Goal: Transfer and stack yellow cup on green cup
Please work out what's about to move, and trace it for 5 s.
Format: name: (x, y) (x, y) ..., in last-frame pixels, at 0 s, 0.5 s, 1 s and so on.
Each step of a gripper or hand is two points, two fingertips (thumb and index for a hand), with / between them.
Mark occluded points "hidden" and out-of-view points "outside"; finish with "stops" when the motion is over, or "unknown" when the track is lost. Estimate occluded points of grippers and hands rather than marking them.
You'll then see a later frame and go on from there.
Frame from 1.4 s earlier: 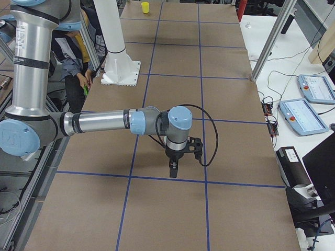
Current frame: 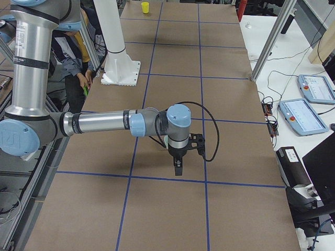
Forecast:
hand on the left: (87, 83)/(86, 88) (87, 83)/(86, 88) (87, 83)/(86, 88) (86, 82)/(84, 88) (77, 81)/(76, 86) (73, 80)/(72, 85) stops
robot's left gripper: outside/(180, 3) outside/(185, 1) outside outside outside outside outside outside outside outside (146, 2)/(152, 1)
robot's right gripper: (176, 157)/(177, 174) (183, 154)/(186, 171) (181, 158)/(184, 175) (177, 162)/(179, 180) (174, 163)/(176, 181) (172, 165)/(173, 182) (171, 162)/(172, 180) (171, 162)/(172, 179) (171, 161)/(172, 179) (172, 160)/(174, 177) (173, 159)/(175, 176)

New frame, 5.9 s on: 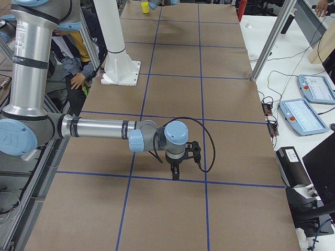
hand on the right: (316, 10)/(317, 17) (314, 10)/(316, 17) (313, 11)/(315, 17) (313, 11)/(314, 17) (313, 10)/(315, 16) (314, 8)/(315, 14) (315, 6)/(316, 12) (318, 4)/(319, 9) (320, 3)/(321, 7) outside outside
robot's left gripper: (144, 11)/(150, 9) (142, 14)/(148, 12) (140, 16)/(145, 14) (139, 16)/(143, 13) (138, 15)/(142, 12) (138, 14)/(141, 12) (137, 12)/(140, 11) (137, 3)/(141, 3) outside outside outside
robot's right gripper: (173, 158)/(175, 176) (173, 158)/(175, 176) (173, 158)/(174, 176) (173, 158)/(174, 176) (173, 158)/(174, 176) (173, 158)/(174, 176) (173, 158)/(174, 176) (175, 156)/(177, 174) (177, 154)/(180, 172) (177, 152)/(180, 169) (177, 151)/(180, 169)

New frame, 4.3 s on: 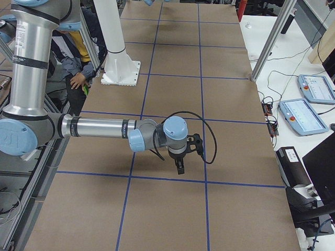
yellow cup: hidden hidden hidden hidden hidden hidden (204, 4) (199, 12) (189, 28) hidden hidden
robot's left gripper: outside outside outside outside outside outside/(198, 1) (205, 0)/(201, 3) (200, 18)/(193, 20) (190, 34)/(182, 34) (190, 38)/(182, 39) (192, 42)/(183, 44)
robot's right gripper: (177, 153)/(180, 170) (177, 151)/(180, 169) (177, 151)/(181, 168) (180, 149)/(184, 166) (183, 145)/(188, 162) (184, 138)/(189, 155) (193, 125)/(201, 141) (202, 104)/(209, 119) (206, 74)/(212, 87) (196, 50)/(199, 63) (184, 39)/(185, 51)

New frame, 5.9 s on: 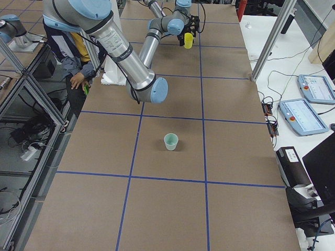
yellow cup: (188, 41) (186, 41) (184, 41) (182, 41) (182, 41) (182, 41) (182, 41) (182, 41) (182, 42) (182, 44) (185, 46)
robot's left gripper: (191, 44)/(182, 46) (189, 45)/(181, 47) (185, 46)/(177, 47) (184, 45)/(176, 46) stops
robot's right gripper: (180, 35)/(181, 46) (183, 35)/(184, 46) (185, 35)/(186, 46) (183, 35)/(184, 46) (181, 37)/(182, 47) (181, 39)/(182, 48) (182, 40)/(182, 47) (182, 41)/(182, 47) (182, 44)/(182, 46) (182, 47)/(182, 47) (183, 48)/(184, 49)

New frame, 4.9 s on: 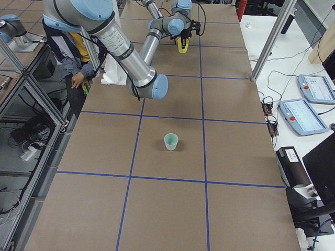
yellow cup: (183, 45) (190, 50) (196, 54) (202, 59) (201, 70) (199, 82) (193, 96) (182, 113) (172, 129) (170, 135) (170, 137)
robot's left gripper: (186, 44)/(174, 46) (187, 45)/(176, 47) (195, 44)/(185, 46) (200, 34)/(193, 39) (197, 20)/(192, 26) (190, 2)/(188, 7) outside/(182, 4) outside/(179, 3) stops
robot's right gripper: (183, 48)/(183, 49) (187, 50)/(187, 50) (196, 55)/(196, 55) (202, 62)/(202, 63) (204, 70)/(204, 71) (202, 82)/(202, 83) (197, 100)/(197, 100) (185, 121)/(185, 122) (174, 133)/(175, 134) (173, 140)/(173, 141) (174, 139)/(174, 140)

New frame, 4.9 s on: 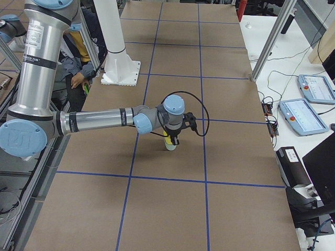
robot's right gripper: (173, 140)/(174, 140) (176, 137)/(176, 138) (176, 137)/(176, 138) (176, 136)/(177, 139) (176, 133)/(178, 140) (179, 131)/(183, 146) (181, 143)/(185, 160) (173, 161)/(175, 179) (172, 163)/(174, 181) stops

